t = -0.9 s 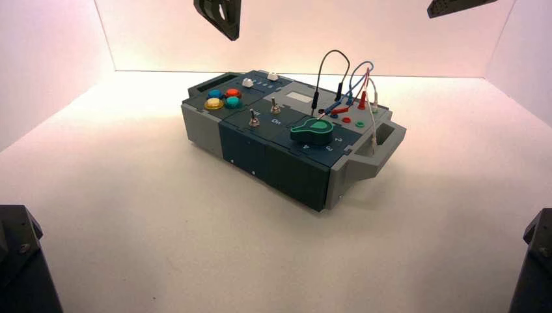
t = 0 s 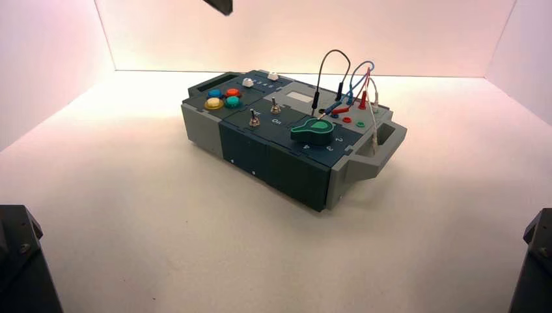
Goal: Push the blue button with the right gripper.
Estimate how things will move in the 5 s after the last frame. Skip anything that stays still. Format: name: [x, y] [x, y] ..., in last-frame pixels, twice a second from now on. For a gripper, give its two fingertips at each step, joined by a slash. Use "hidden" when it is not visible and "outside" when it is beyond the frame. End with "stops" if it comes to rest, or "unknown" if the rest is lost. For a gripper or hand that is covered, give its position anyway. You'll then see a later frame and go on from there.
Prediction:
right gripper: outside outside outside [434, 10]/[432, 4] [382, 16]/[379, 11] [336, 23]/[332, 18] [300, 31]/[297, 27] [264, 38]/[261, 35] [234, 60]/[230, 58] [227, 71]/[224, 70] [222, 81]/[218, 80]

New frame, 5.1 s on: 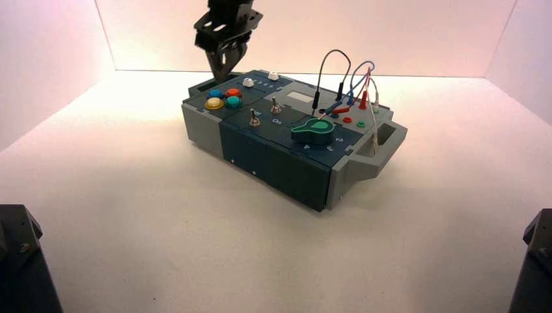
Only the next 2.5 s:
right gripper: [221, 83]/[217, 82] [216, 93]/[212, 92] [215, 93]/[211, 92] [215, 92]/[212, 91] [219, 82]/[215, 81] [224, 67]/[220, 67]

